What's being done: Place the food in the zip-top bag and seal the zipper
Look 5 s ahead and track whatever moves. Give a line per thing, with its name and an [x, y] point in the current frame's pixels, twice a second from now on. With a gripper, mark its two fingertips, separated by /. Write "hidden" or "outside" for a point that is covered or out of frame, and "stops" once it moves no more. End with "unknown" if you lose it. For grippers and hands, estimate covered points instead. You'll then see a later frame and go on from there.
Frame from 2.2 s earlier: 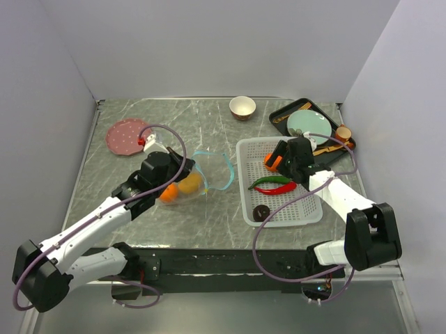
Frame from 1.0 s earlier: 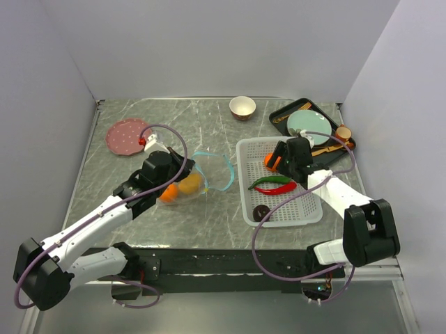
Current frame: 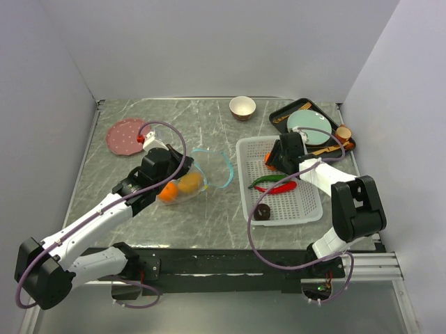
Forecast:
deep orange tangerine: [274, 161] [271, 161] [270, 161] [270, 161] [269, 162] [264, 162] [261, 163] [262, 163] [263, 162] [252, 163] [239, 163]
robot's right gripper: [268, 162]/[280, 167] [263, 161]/[279, 167] [266, 155]/[284, 162] [265, 156]/[283, 163] [264, 155]/[280, 162] [258, 155]/[274, 161] [253, 157]/[271, 162] [254, 159]/[272, 164] [256, 159]/[272, 163] [255, 154]/[271, 160] [232, 159]/[248, 163]

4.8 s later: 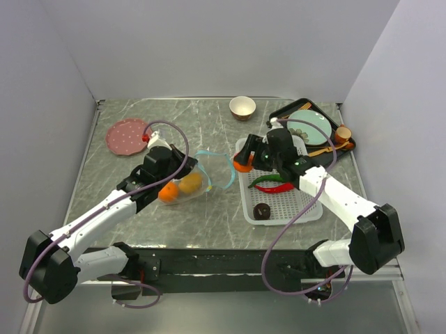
deep orange tangerine: [242, 163] [233, 166] [224, 172] [217, 175] [211, 177] [204, 180] stops
robot's right gripper: [236, 158]/[252, 162] [224, 161]/[240, 164] [215, 169]/[232, 171] [207, 170]/[224, 172] [201, 173]/[218, 174] [202, 169]/[221, 170] [241, 147]/[262, 153] [263, 157]/[284, 165] [272, 161]/[292, 172] [274, 178]/[290, 188] [274, 180]/[286, 187]

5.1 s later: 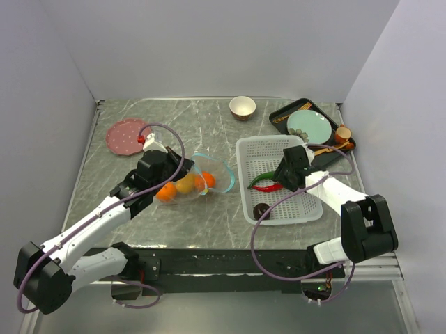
red chili pepper: [274, 186] [273, 186] [276, 184] [275, 184] [275, 185] [276, 179] [273, 171] [257, 170] [239, 179] [233, 186] [225, 177]
robot's left gripper: [192, 161]/[192, 161] [192, 161]/[192, 161] [192, 161]/[192, 161] [192, 161]/[192, 161] [193, 162]/[193, 162] [193, 162]/[193, 162] [194, 163]/[194, 163] [197, 163]/[197, 163] [197, 164]/[197, 164] [198, 165]/[198, 165] [202, 162]/[202, 162]
robot's right gripper: [274, 179]/[285, 185] [273, 180]/[283, 186] [275, 182]/[279, 184] [273, 180]/[283, 186] [271, 184]/[281, 189] [274, 188]/[278, 190] [277, 176]/[281, 178] [256, 171]/[260, 172] [240, 181]/[244, 180] [235, 193]/[239, 192] [226, 181]/[230, 180]

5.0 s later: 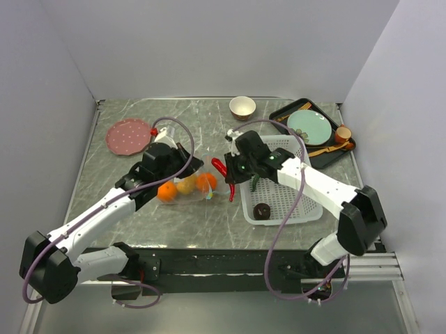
red chili pepper: [225, 177] [219, 173] [212, 175] [200, 181] [185, 186] stops
robot's left gripper: [202, 162]/[202, 162] [204, 164]/[204, 164] [205, 171]/[205, 171] [205, 164]/[205, 164] [200, 161]/[200, 161] [200, 161]/[200, 161] [204, 160]/[204, 160] [201, 157]/[201, 157] [197, 154]/[197, 154] stops
robot's right gripper: [226, 181]/[230, 180] [221, 176]/[226, 174] [212, 178]/[217, 177] [199, 175]/[207, 177] [211, 171]/[228, 173] [247, 163]/[267, 173] [248, 166]/[268, 174] [247, 167]/[265, 174] [249, 175]/[262, 180] [254, 179]/[259, 181] [254, 182]/[258, 183]

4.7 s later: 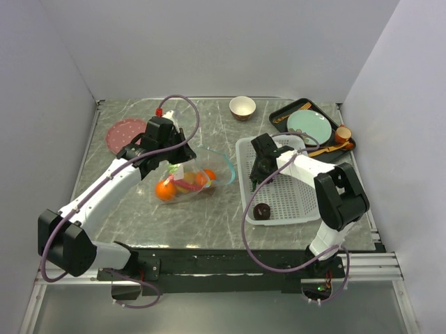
green chili pepper: [261, 172] [261, 172] [261, 172] [261, 172] [261, 172] [261, 171] [260, 169] [249, 166] [238, 171] [232, 177] [225, 178]
robot's right gripper: [253, 180]/[259, 182] [254, 182]/[257, 183] [253, 183]/[262, 184] [252, 179]/[261, 181] [255, 181]/[258, 182] [254, 181]/[257, 182] [254, 176]/[257, 177] [242, 175]/[245, 175] [237, 183]/[240, 183] [235, 194]/[236, 193] [226, 196]/[228, 195]

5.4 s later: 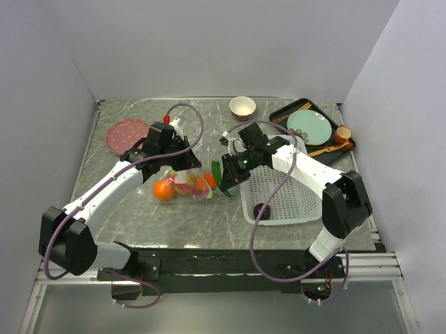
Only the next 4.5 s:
deep orange tangerine: [206, 183] [203, 180] [200, 176] [198, 174] [200, 175] stops
green chili pepper: [219, 179] [216, 174] [213, 169] [210, 169] [208, 175] stops
robot's left gripper: [201, 164]/[201, 164] [201, 165]/[201, 165] [202, 165]/[202, 165] [204, 162]/[204, 162] [198, 156]/[198, 156] stops
robot's right gripper: [221, 189]/[223, 188] [219, 182]/[221, 182] [208, 173]/[211, 174] [204, 174]/[206, 174] [197, 178]/[207, 178] [209, 165]/[222, 166] [250, 156]/[267, 162] [252, 173]/[273, 177] [246, 194]/[267, 198] [249, 197]/[270, 199]

